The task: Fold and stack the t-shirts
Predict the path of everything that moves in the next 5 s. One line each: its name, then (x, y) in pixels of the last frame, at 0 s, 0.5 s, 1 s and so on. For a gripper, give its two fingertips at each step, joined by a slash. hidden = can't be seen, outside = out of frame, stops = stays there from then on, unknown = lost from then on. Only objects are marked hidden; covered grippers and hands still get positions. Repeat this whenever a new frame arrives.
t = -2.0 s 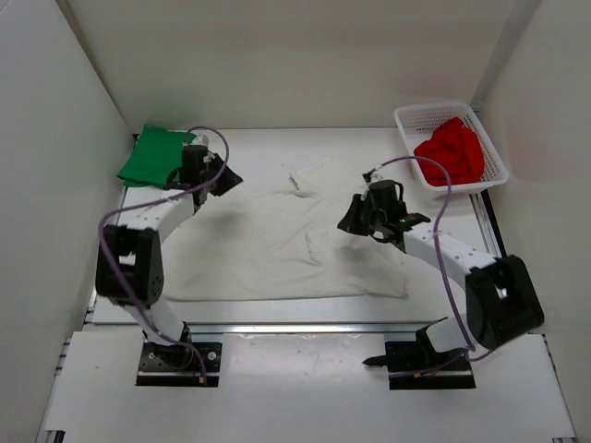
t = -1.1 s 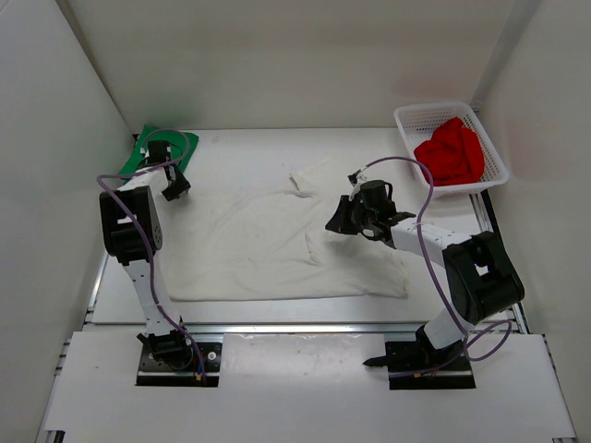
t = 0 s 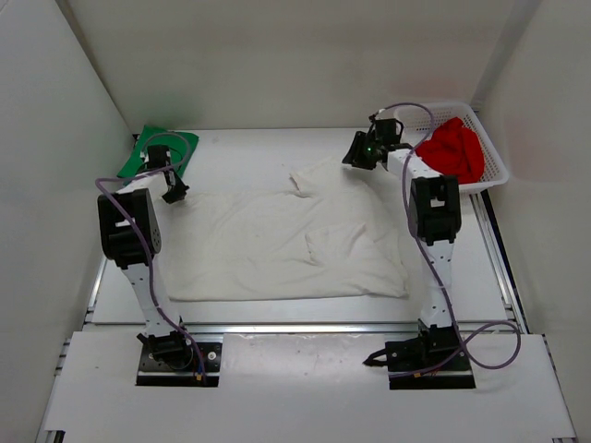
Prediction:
white t-shirt: (289, 238) (289, 238) (289, 238) (289, 237) (285, 244) (284, 253) (285, 257) (287, 259) stops
robot's left gripper: (181, 197)/(182, 197) (181, 197)/(182, 197) (182, 196)/(182, 196) (178, 190)/(178, 190) (178, 192)/(178, 191) (171, 200)/(172, 199) (169, 226)/(170, 225) (166, 238)/(170, 231) (221, 232)/(226, 229) (253, 258)/(257, 257) (258, 263)/(261, 262)
robot's right gripper: (343, 161)/(350, 163) (331, 152)/(337, 154) (331, 158)/(331, 158) (339, 148)/(339, 148) (362, 175)/(362, 175) (379, 207)/(379, 207) (382, 260)/(382, 260) (382, 265)/(388, 268) (342, 235)/(350, 236) (330, 230)/(339, 229) (332, 239)/(332, 239)

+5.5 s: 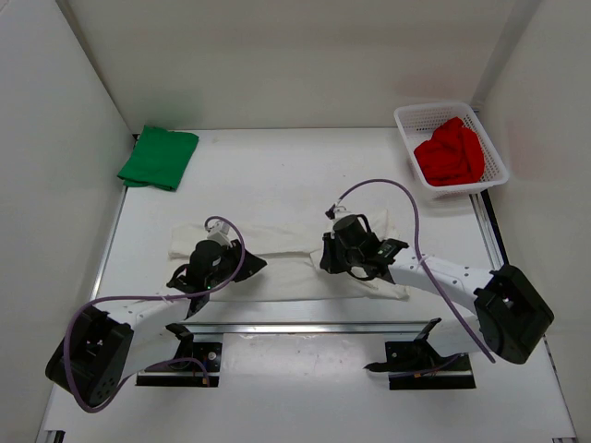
white t-shirt: (290, 260) (291, 260) (292, 260) (292, 260) (292, 260) (289, 244) (284, 220) (281, 200) (281, 200) (307, 215) (316, 220)
robot's left gripper: (263, 263)/(266, 261) (262, 255)/(265, 253) (260, 234)/(263, 232) (240, 247)/(242, 244) (248, 236)/(251, 233) (280, 258)/(284, 256) (265, 260)/(271, 258) (256, 256)/(262, 255) (249, 252)/(254, 251) (253, 260)/(259, 258) (254, 283)/(266, 283)
robot's right gripper: (321, 265)/(321, 265) (343, 249)/(343, 249) (384, 231)/(390, 235) (390, 230)/(390, 230) (384, 220)/(388, 222) (339, 248)/(339, 248) (312, 164)/(315, 165) (289, 246)/(296, 245) (259, 254)/(265, 255) (325, 255)/(326, 255) (344, 291)/(351, 293)

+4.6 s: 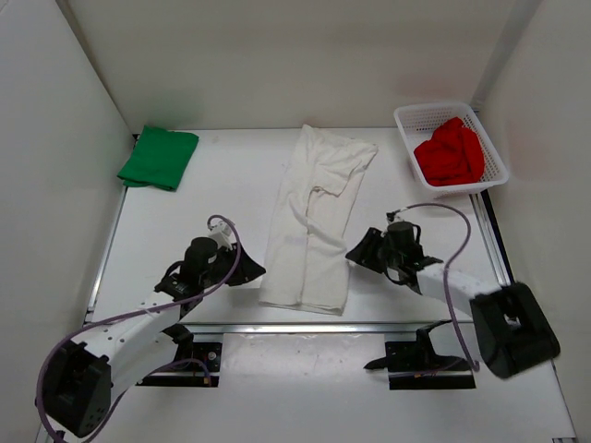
white t-shirt: (316, 220) (316, 220) (318, 218) (321, 215) (324, 211) (327, 204) (326, 201) (326, 200) (323, 206) (319, 212) (318, 214)
robot's left gripper: (259, 270)/(265, 269) (250, 290)/(266, 290) (262, 298)/(264, 298) (257, 297)/(257, 297) (273, 243)/(273, 243) (289, 204)/(289, 204) (287, 196)/(292, 194) (291, 217)/(296, 214) (283, 252)/(287, 250) (268, 256)/(275, 253) (256, 277)/(267, 274)
robot's right gripper: (346, 256)/(354, 260) (341, 304)/(349, 306) (338, 314)/(338, 314) (320, 324)/(320, 324) (359, 265)/(359, 265) (364, 228)/(364, 228) (361, 215)/(362, 216) (352, 203)/(352, 203) (319, 212)/(319, 212) (332, 205)/(332, 205) (349, 273)/(349, 273)

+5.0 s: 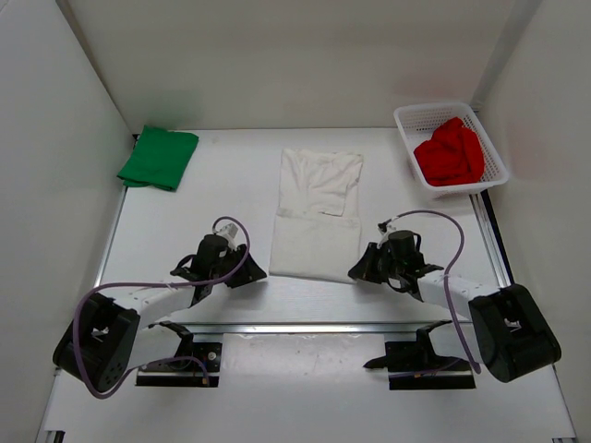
white t-shirt: (318, 214) (319, 214) (319, 215) (316, 227) (318, 226) (319, 214) (319, 210) (313, 218) (308, 225) stops
robot's left gripper: (256, 277)/(267, 274) (264, 275)/(277, 271) (274, 271)/(274, 271) (262, 291)/(263, 291) (280, 215)/(280, 215) (283, 176)/(284, 175) (271, 182)/(277, 178) (276, 237)/(280, 235) (282, 217)/(287, 214) (272, 211)/(277, 208) (249, 212)/(260, 205)
robot's right gripper: (349, 273)/(349, 273) (354, 273)/(361, 275) (351, 280)/(351, 280) (340, 313)/(340, 313) (371, 235)/(371, 235) (362, 190)/(362, 190) (363, 183)/(363, 183) (344, 246)/(344, 246) (345, 222)/(345, 222) (331, 203)/(331, 203) (329, 188)/(336, 191)

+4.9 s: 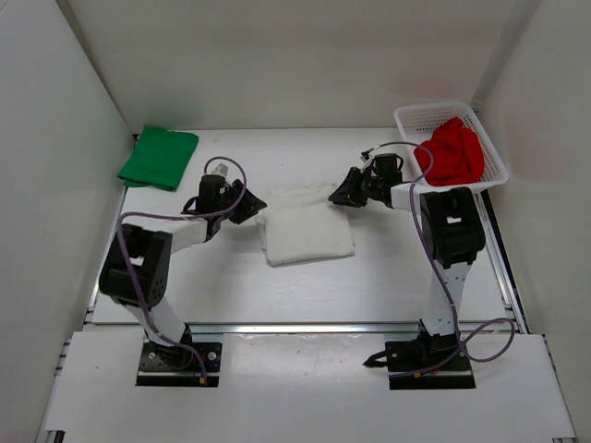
white t-shirt: (307, 225) (306, 225) (259, 203) (211, 180) (169, 160) stops
robot's left gripper: (257, 211)/(266, 204) (249, 239)/(264, 230) (290, 210)/(292, 208) (220, 115)/(222, 113) (154, 200)/(154, 174) (157, 196)/(165, 171) (236, 227)/(255, 218) (273, 273)/(284, 276) (262, 269)/(276, 272) (257, 272)/(271, 274) (256, 273)/(271, 274)
robot's right gripper: (330, 198)/(333, 199) (333, 220)/(344, 223) (343, 237)/(353, 241) (347, 246)/(358, 251) (335, 258)/(347, 261) (350, 237)/(350, 237) (396, 184)/(396, 184) (439, 172)/(445, 175) (426, 159)/(438, 165) (429, 143)/(444, 151) (413, 147)/(423, 154)

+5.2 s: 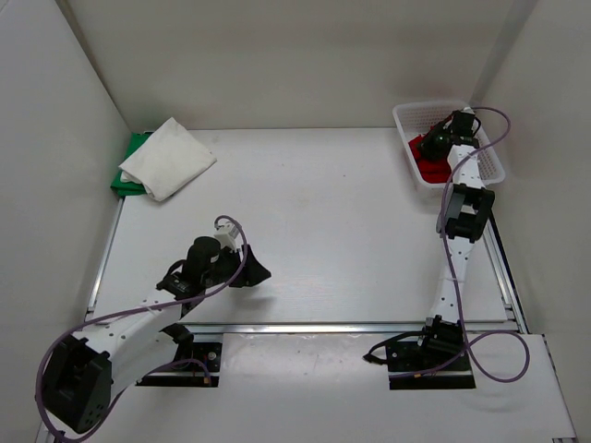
red t-shirt: (445, 153) (436, 137) (401, 124) (309, 212) (315, 272) (315, 273) (326, 246) (328, 244) stops
robot's left gripper: (256, 272)/(270, 272) (250, 259)/(263, 257) (238, 245)/(249, 241) (225, 250)/(235, 243) (237, 262)/(250, 258) (250, 274)/(265, 276) (243, 260)/(255, 258) (239, 274)/(246, 272) (233, 274)/(253, 270) (238, 279)/(249, 276) (249, 287)/(258, 286)
robot's right gripper: (413, 147)/(415, 148) (432, 122)/(432, 122) (383, 39)/(383, 39) (366, 123)/(366, 123) (364, 176)/(364, 176) (358, 195)/(358, 195) (370, 137)/(381, 142) (288, 260)/(291, 259) (266, 285)/(275, 280) (277, 281)/(277, 281) (305, 267)/(305, 267)

